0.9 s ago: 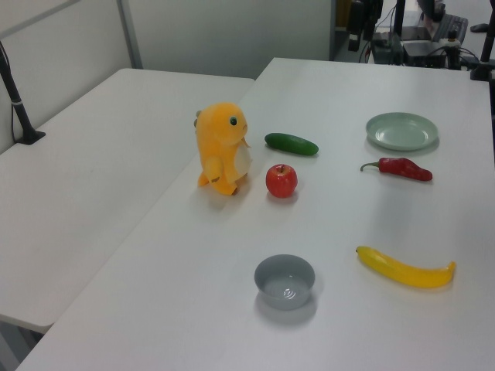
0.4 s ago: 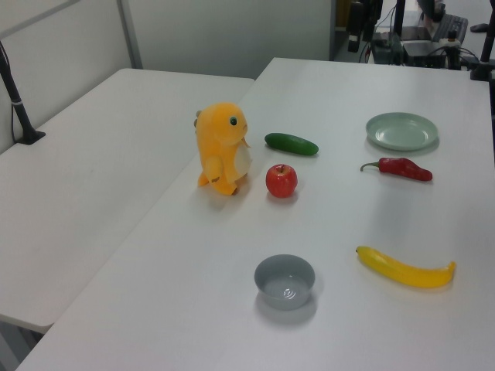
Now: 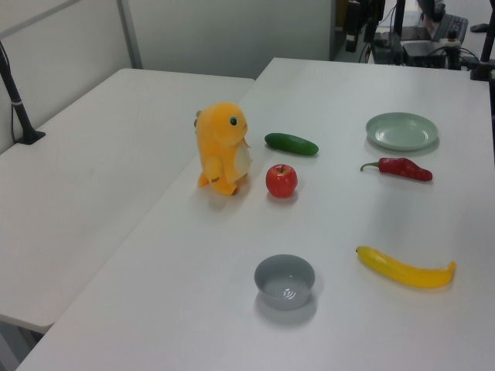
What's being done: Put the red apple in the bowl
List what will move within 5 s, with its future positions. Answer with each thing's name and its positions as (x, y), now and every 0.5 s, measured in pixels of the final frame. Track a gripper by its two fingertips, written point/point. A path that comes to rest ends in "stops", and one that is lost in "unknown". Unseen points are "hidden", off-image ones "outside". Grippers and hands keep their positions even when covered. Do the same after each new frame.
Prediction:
gripper: (367, 43)/(351, 52) (364, 50)/(348, 59) (354, 82)/(339, 92) (320, 106)/(304, 117) (300, 138)/(281, 154) (298, 146)/(280, 163) (295, 153)/(278, 171) (295, 161)/(279, 181) (290, 166)/(276, 185) (287, 168)/(276, 184) (295, 174)/(286, 192)

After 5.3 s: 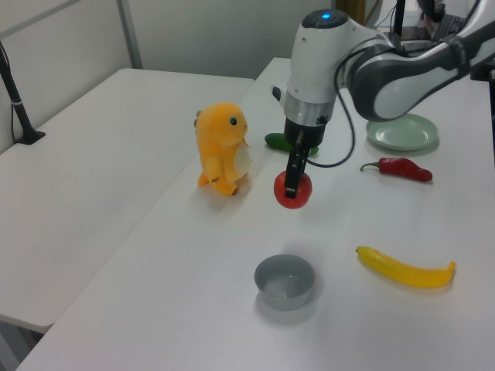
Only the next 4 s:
red apple: (292, 189) (293, 223) (288, 252) (282, 269) (284, 278) (288, 279) stops
gripper: (297, 177)/(290, 196) (300, 204)/(298, 228) (287, 236)/(287, 264) (284, 248)/(286, 278) (285, 243)/(287, 281) (302, 216)/(295, 252) (351, 126)/(342, 154) (359, 77)/(344, 94) (363, 68)/(347, 83)

